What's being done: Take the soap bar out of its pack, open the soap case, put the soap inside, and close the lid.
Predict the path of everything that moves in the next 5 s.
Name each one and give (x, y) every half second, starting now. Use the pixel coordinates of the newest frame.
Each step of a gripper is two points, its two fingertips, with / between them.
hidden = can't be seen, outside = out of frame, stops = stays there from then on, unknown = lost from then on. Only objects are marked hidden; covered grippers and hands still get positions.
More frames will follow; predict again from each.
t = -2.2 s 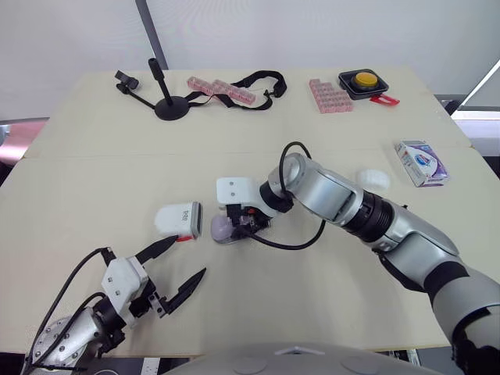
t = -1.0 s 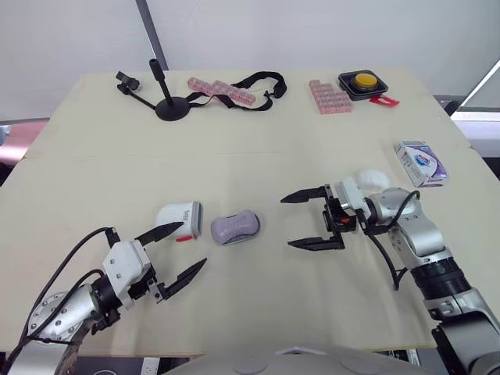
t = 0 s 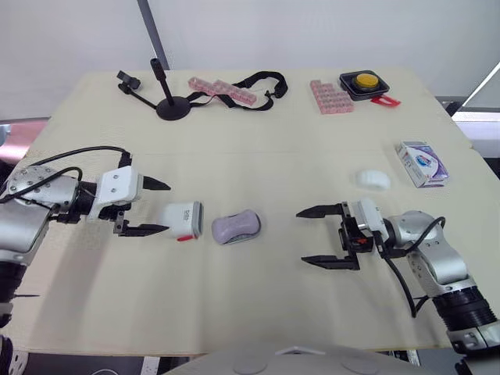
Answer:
purple soap bar on grey tray: (237, 227) (237, 227) (237, 227) (237, 227) (237, 227) (237, 227) (237, 227) (237, 227) (237, 227) (259, 222) (282, 217)
white soap case with red tab: (180, 220) (180, 220) (181, 221) (183, 220) (185, 218) (187, 216) (188, 218) (188, 219) (189, 220) (207, 218) (224, 217)
left gripper: (171, 188)/(170, 228) (174, 197)/(168, 235) (181, 205)/(173, 242) (186, 204)/(179, 239) (188, 203)/(181, 236) (190, 202)/(183, 233) (188, 203)/(183, 236) (189, 204)/(184, 237) (190, 205)/(184, 239) (208, 204)/(203, 237) (225, 203)/(222, 235)
right gripper: (295, 216)/(301, 259) (315, 211)/(315, 251) (315, 211)/(315, 251) (314, 212)/(314, 251) (314, 212)/(314, 252) (305, 211)/(307, 251) (266, 205)/(271, 245) (251, 209)/(255, 246) (235, 213)/(240, 247) (257, 209)/(261, 240) (279, 205)/(283, 233)

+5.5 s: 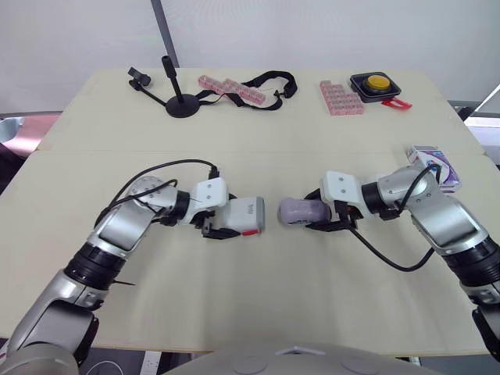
purple soap bar on grey tray: (305, 212) (305, 217) (299, 213) (287, 212) (278, 213) (273, 214) (274, 213) (275, 212) (277, 206) (281, 205) (284, 204)
white soap case with red tab: (242, 215) (256, 210) (259, 213) (266, 214) (268, 214) (269, 214) (270, 214) (271, 213) (272, 207) (275, 206) (278, 205)
left gripper: (243, 202)/(241, 234) (256, 198)/(255, 228) (259, 200)/(257, 230) (266, 201)/(264, 231) (267, 201)/(265, 232) (268, 201)/(266, 232) (269, 201)/(267, 232) (269, 200)/(268, 230) (270, 191)/(270, 225) (272, 186)/(273, 222) (274, 184)/(276, 221)
right gripper: (302, 202)/(305, 227) (302, 205)/(306, 233) (298, 202)/(301, 228) (289, 201)/(291, 227) (305, 197)/(307, 225) (310, 202)/(311, 223) (298, 218)/(298, 221) (302, 218)/(303, 221) (319, 215)/(318, 224) (306, 217)/(304, 221) (290, 213)/(286, 218)

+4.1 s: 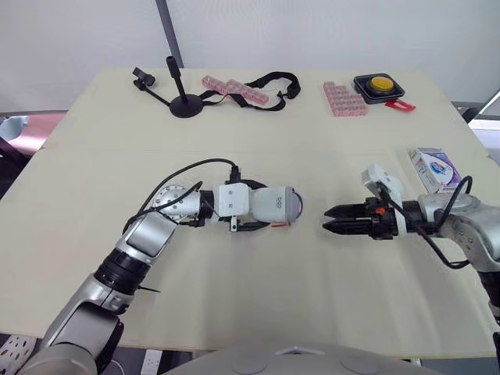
purple soap bar on grey tray: (278, 205) (281, 205) (284, 204) (286, 202) (288, 202) (289, 203) (292, 205) (301, 204) (309, 202) (306, 201) (303, 202)
white soap case with red tab: (273, 205) (276, 206) (278, 205) (280, 203) (282, 203) (284, 204) (286, 206) (297, 205) (307, 203) (304, 203) (301, 203)
white soap case lid: (386, 185) (386, 185) (386, 185) (386, 185) (386, 185) (386, 185) (386, 185) hidden (397, 189) stops
left gripper: (270, 188)/(270, 223) (272, 185)/(273, 222) (274, 184)/(276, 221) (276, 183)/(279, 219) (278, 183)/(280, 219) (276, 184)/(279, 220) (272, 186)/(276, 225) (277, 188)/(282, 226) (291, 186)/(298, 223) (302, 183)/(310, 219) (305, 183)/(312, 219)
right gripper: (323, 214)/(322, 226) (302, 217)/(299, 220) (288, 213)/(285, 217) (283, 211)/(280, 216) (282, 211)/(278, 215) (283, 211)/(280, 215) (287, 213)/(284, 218) (300, 204)/(301, 220) (312, 193)/(316, 220) (309, 193)/(313, 219) (306, 193)/(311, 219)

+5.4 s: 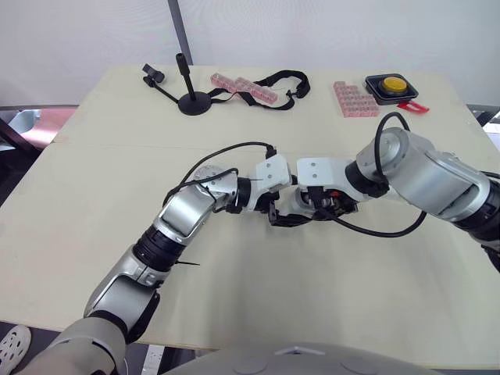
purple soap bar on grey tray: (302, 202) (302, 202) (302, 203) (301, 205) (283, 205) (278, 231) (280, 230) (281, 228) (282, 227) stops
white soap case with red tab: (300, 204) (300, 204) (300, 205) (300, 206) (282, 207) (277, 233) (279, 231) (280, 229) (281, 228) stops
white soap case lid: (397, 189) (397, 189) (397, 189) (397, 189) hidden (382, 182) (382, 182) (382, 182) (382, 182) (383, 181) (381, 175)
left gripper: (305, 184)/(312, 219) (305, 188)/(311, 217) (305, 191)/(311, 216) (297, 193)/(303, 218) (280, 195)/(285, 221) (274, 218)/(279, 245) (276, 216)/(281, 243) (277, 215)/(283, 241) (278, 213)/(284, 239) stops
right gripper: (305, 193)/(310, 219) (305, 193)/(310, 219) (305, 194)/(309, 220) (305, 193)/(309, 230) (321, 191)/(318, 224) (320, 230)/(318, 271) (346, 207)/(343, 242) (371, 184)/(369, 214) (390, 165)/(388, 191) (384, 167)/(383, 191) (379, 164)/(377, 185)

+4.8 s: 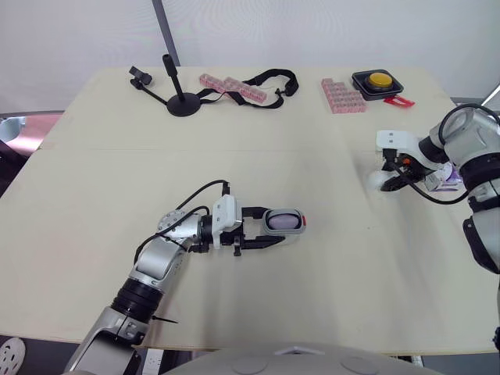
purple soap bar on grey tray: (283, 225) (284, 223) (290, 211) hidden hidden hidden hidden hidden hidden hidden hidden
white soap case with red tab: (282, 227) (283, 225) (290, 213) (294, 207) (295, 206) (295, 206) (295, 206) (295, 206) (294, 207) (291, 208) (287, 209)
white soap case lid: (384, 180) (377, 167) (328, 179) (299, 189) (296, 191) (297, 192) (296, 194) (296, 194) (296, 195) (293, 196) (290, 197)
left gripper: (279, 212)/(285, 237) (280, 211)/(286, 237) (286, 201)/(293, 224) (289, 195)/(298, 217) (290, 193)/(298, 215) (291, 193)/(298, 215) (291, 193)/(298, 215) (291, 193)/(298, 214) (290, 193)/(298, 214) (287, 195)/(295, 216) (283, 196)/(291, 217)
right gripper: (381, 170)/(380, 190) (376, 156)/(374, 177) (323, 166)/(330, 191) (293, 174)/(301, 202) (291, 176)/(297, 204) (293, 177)/(298, 204) (291, 180)/(296, 205) (293, 181)/(300, 214) (298, 184)/(306, 221) (316, 196)/(319, 223) (334, 209)/(332, 225)

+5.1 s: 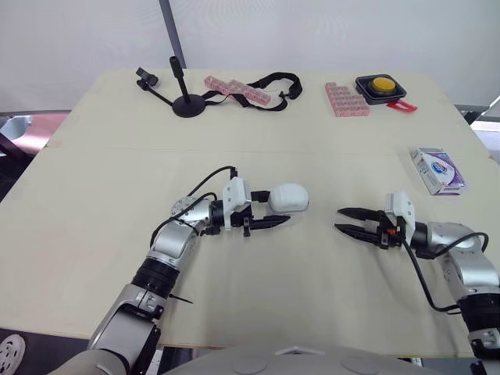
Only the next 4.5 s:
white soap case with red tab: (287, 209) (287, 209) (287, 209) (287, 209) (287, 209) (285, 210) (283, 212) (278, 216) (272, 229) (270, 239)
white soap case lid: (289, 198) (289, 198) (289, 198) (289, 198) (289, 198) (287, 199) (285, 200) (280, 200) (274, 204) (270, 210)
left gripper: (283, 196)/(291, 217) (283, 197)/(291, 218) (283, 198)/(291, 219) (283, 198)/(291, 219) (283, 198)/(291, 219) (282, 198)/(289, 219) (280, 199)/(287, 220) (276, 203)/(282, 222) (274, 218)/(278, 227) (273, 230)/(277, 234)
right gripper: (337, 211)/(334, 225) (329, 186)/(328, 193) (308, 172)/(308, 176) (291, 180)/(291, 183) (285, 186)/(285, 190) (282, 189)/(282, 192) (286, 192)/(286, 196) (315, 201)/(314, 210) (329, 207)/(327, 235) (330, 209)/(328, 249)

